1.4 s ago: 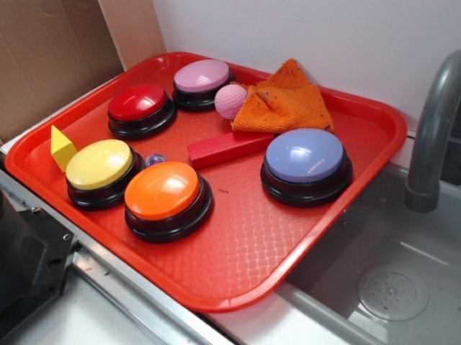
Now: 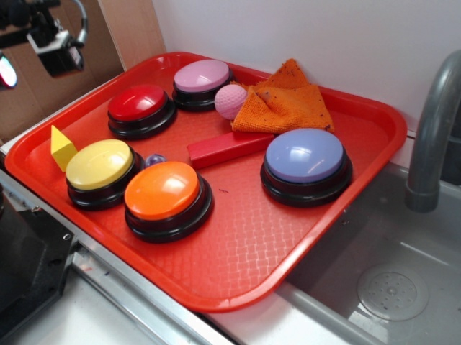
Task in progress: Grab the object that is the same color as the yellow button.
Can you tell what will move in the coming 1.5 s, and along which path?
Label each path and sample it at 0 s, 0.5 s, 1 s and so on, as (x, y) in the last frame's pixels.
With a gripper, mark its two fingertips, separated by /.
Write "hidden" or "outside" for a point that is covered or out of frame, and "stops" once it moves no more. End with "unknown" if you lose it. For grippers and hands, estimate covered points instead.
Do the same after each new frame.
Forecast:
robot's right gripper: (19, 89)/(72, 76) (32, 131)/(83, 119) (43, 158)/(91, 145) (57, 158)/(87, 149)

